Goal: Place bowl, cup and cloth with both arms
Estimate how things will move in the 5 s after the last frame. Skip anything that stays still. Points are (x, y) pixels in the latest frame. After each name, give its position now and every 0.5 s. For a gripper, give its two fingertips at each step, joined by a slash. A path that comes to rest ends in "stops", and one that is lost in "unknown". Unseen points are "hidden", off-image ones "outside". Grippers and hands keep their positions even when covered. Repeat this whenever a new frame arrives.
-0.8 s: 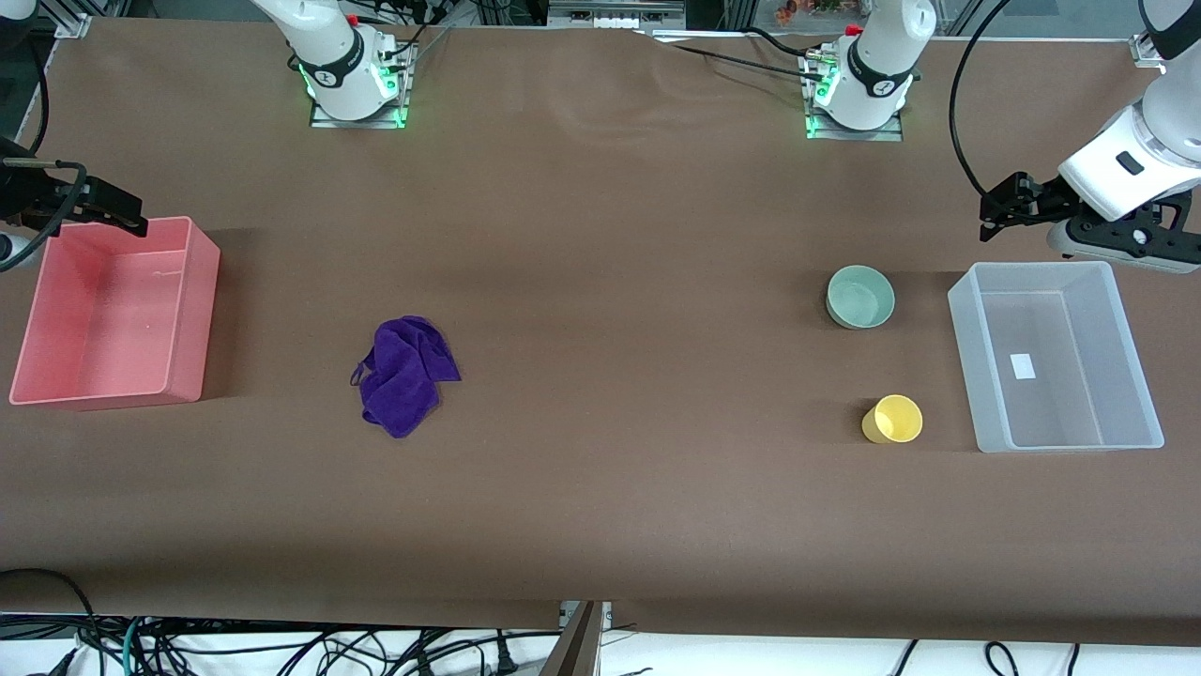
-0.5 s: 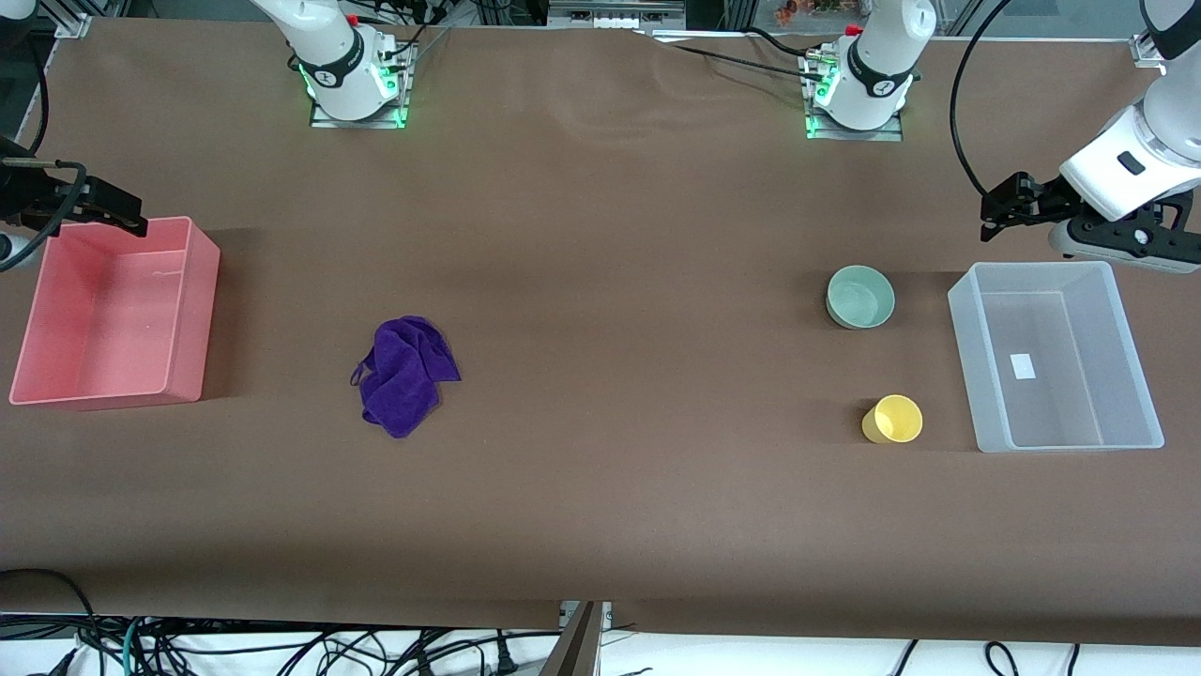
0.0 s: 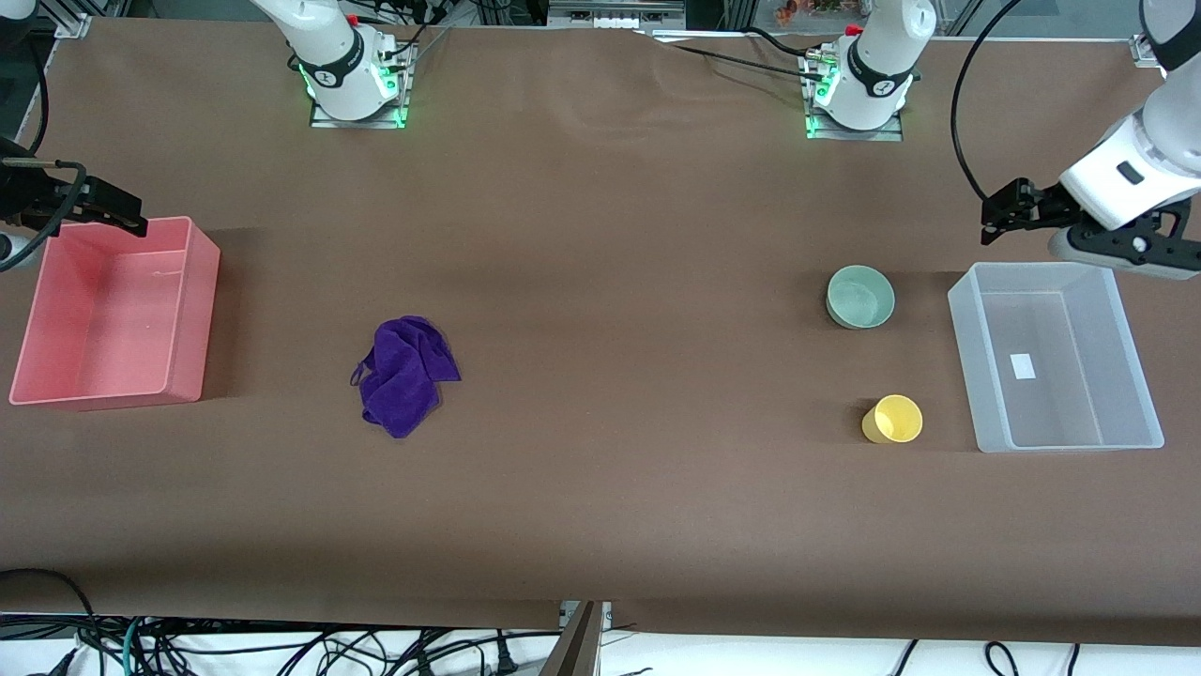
green bowl: (859, 297) (859, 297) (859, 297) (859, 297) (877, 296) (947, 295) (1018, 293) (1038, 319) (1032, 344) stops
purple cloth: (405, 374) (405, 374) (405, 374) (405, 374) (400, 374) (381, 375) (361, 375) (176, 314) (88, 265) (124, 267) (147, 280)
robot's left gripper: (986, 238)/(1061, 251) (944, 276)/(1008, 289) (899, 298)/(950, 323) (870, 306)/(908, 339) (871, 316)/(884, 333) (897, 329)/(898, 330) (1037, 329)/(1038, 330) (1083, 357)/(1084, 358) (1051, 365)/(1062, 377) (1033, 355)/(1081, 391) (934, 383)/(983, 388)
robot's right gripper: (60, 228)/(140, 228) (60, 228)/(139, 228) (77, 244)/(154, 243) (272, 353)/(329, 342) (365, 379)/(414, 364) (380, 378)/(423, 362) (368, 375)/(377, 372) (126, 304)/(131, 302) (50, 253)/(54, 252) (108, 261)/(112, 260) (78, 291)/(110, 281)

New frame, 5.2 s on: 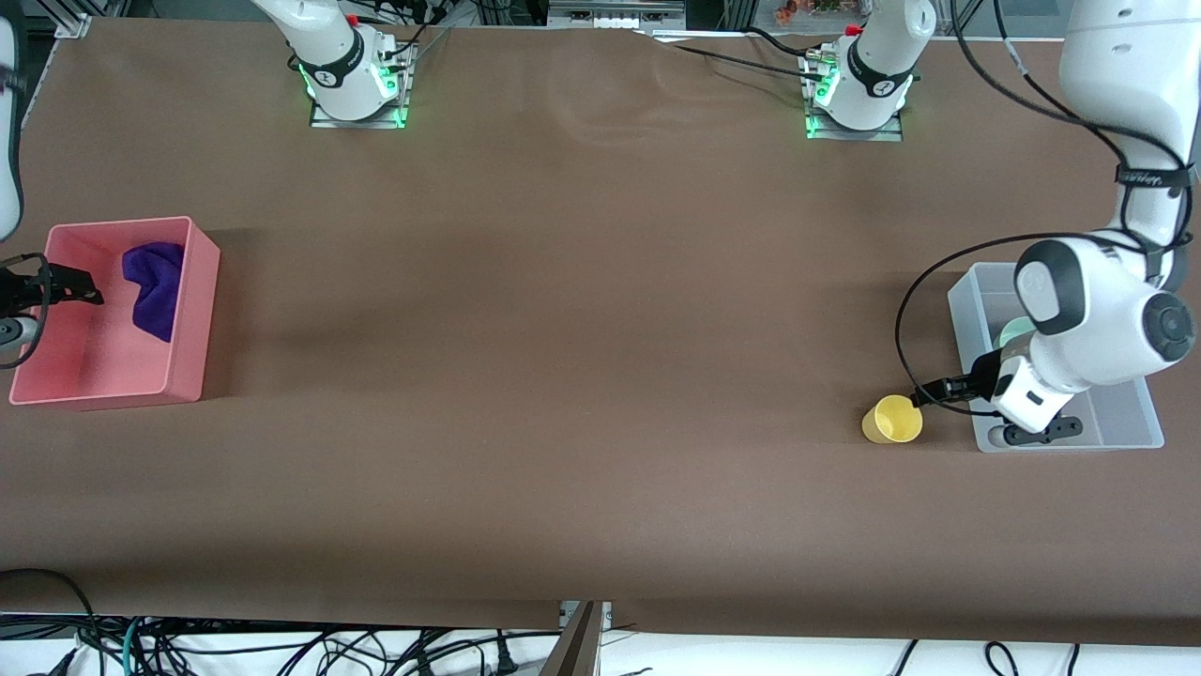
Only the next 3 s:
yellow cup: (893, 419) (895, 417) (914, 393) (1014, 344) (1056, 338) (1032, 346) (1034, 349)
robot's left gripper: (913, 402)/(958, 396) (904, 410)/(919, 407) (919, 397)/(921, 396) (1047, 342)/(1049, 343) (1080, 346)/(1082, 346) (1050, 348)/(1061, 352) (1051, 331)/(1103, 344)
robot's right gripper: (40, 323)/(100, 300) (119, 315)/(189, 299) (83, 275)/(161, 268) (79, 234)/(158, 229) (70, 238)/(150, 233) stops

